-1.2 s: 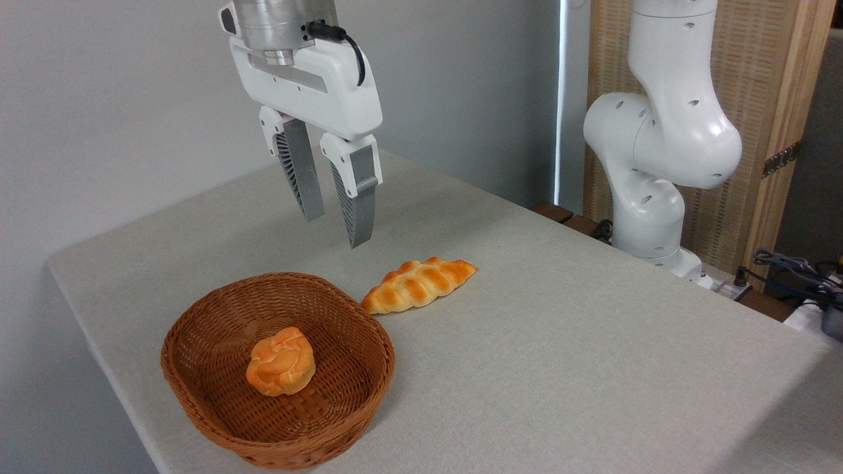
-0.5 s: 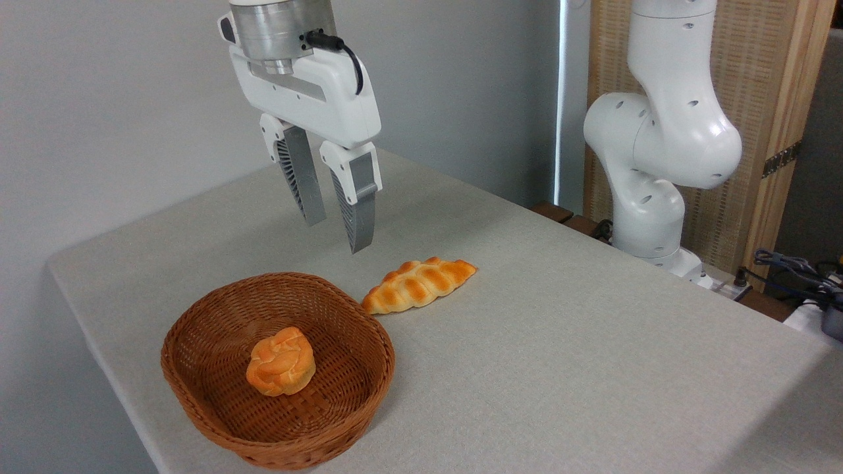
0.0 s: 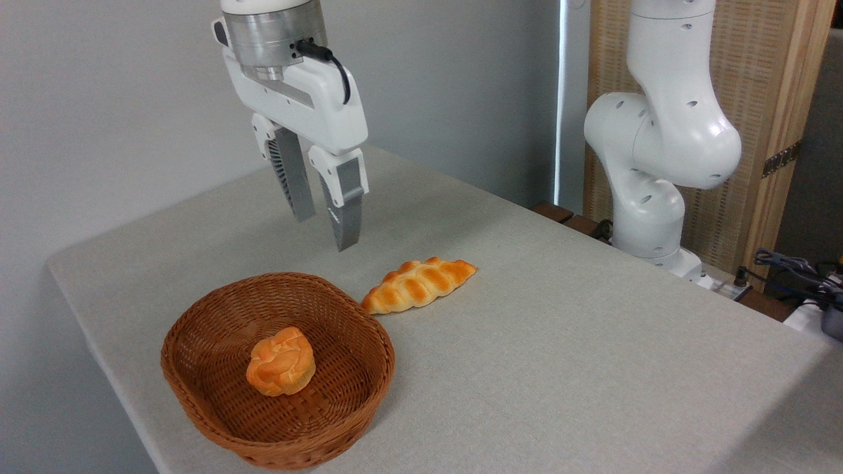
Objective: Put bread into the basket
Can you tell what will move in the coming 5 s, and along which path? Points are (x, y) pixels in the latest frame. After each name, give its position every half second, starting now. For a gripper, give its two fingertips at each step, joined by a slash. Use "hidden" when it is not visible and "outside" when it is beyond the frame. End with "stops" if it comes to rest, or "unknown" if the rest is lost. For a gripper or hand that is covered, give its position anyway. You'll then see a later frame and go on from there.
long ridged bread roll: (419, 284) (419, 284) (419, 284) (419, 284) (419, 284) (419, 284) (419, 285) (415, 278) (401, 254) (341, 257) (271, 293)
robot gripper: (306, 219)/(348, 248) (342, 227)/(376, 256) (369, 236)/(402, 265) (393, 244)/(424, 274) (405, 255)/(433, 285) (403, 266)/(429, 296) (404, 271)/(427, 298) (401, 266)/(421, 287) (388, 243)/(408, 263) (332, 244)/(352, 267) (265, 276)/(285, 306)

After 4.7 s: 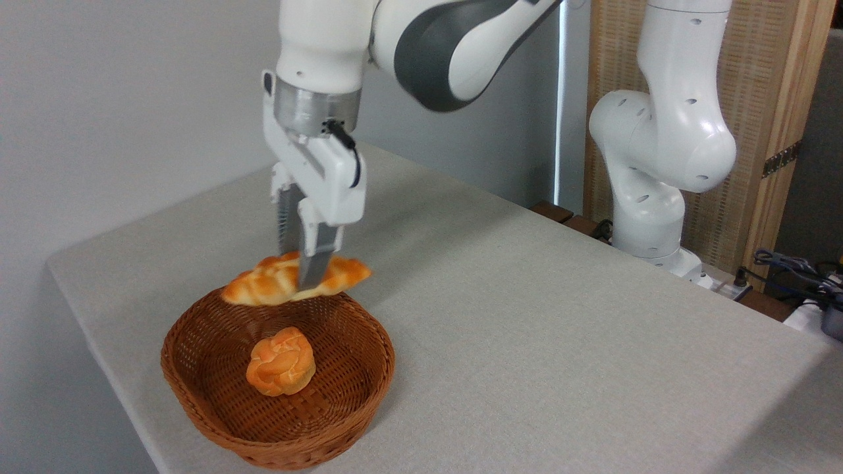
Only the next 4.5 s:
long ridged bread roll: (295, 279) (254, 302) (254, 303) (258, 332) (259, 349) stops
robot gripper: (288, 262)/(308, 288) (249, 286)/(270, 317) (248, 284)/(270, 319) (248, 277)/(275, 315) (280, 261)/(311, 301) (340, 219)/(373, 250) (336, 205)/(374, 234) (339, 212)/(378, 241) (336, 215)/(379, 243) (334, 219)/(375, 246)

